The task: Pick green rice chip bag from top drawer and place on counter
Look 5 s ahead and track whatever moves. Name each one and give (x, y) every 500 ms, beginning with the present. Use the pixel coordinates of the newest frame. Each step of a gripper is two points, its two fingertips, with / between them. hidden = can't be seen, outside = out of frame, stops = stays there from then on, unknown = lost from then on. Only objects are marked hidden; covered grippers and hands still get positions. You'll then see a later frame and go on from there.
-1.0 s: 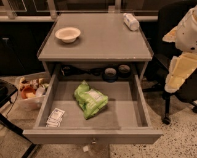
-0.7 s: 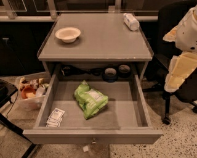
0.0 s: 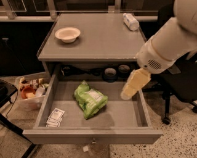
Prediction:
green rice chip bag: (90, 100) (90, 100) (90, 100) (90, 100) (90, 100) (90, 100) (90, 100) (90, 100) (89, 100) (89, 98) (90, 94)
robot gripper: (124, 98)/(136, 56) (93, 103)/(108, 69) (81, 101)/(97, 71) (79, 98)/(95, 68) (77, 98)/(93, 71) (77, 100)/(92, 75) (79, 103)/(94, 81) (80, 106)/(95, 86) (78, 108)/(95, 90) (80, 106)/(90, 95) (83, 101)/(89, 96)

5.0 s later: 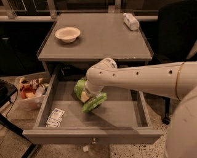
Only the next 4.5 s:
green rice chip bag: (90, 94) (93, 88) (97, 77) (101, 64) (105, 51) (101, 44) (97, 37) (95, 33) (98, 33) (99, 33)
robot gripper: (83, 101)/(89, 96) (87, 95)/(92, 90) (91, 85)/(96, 79) (95, 73)/(100, 66) (99, 60)/(104, 53) (95, 53)/(100, 46) (90, 46)/(96, 39) (88, 41)/(94, 34) (91, 40)/(96, 34) (92, 40)/(98, 35)

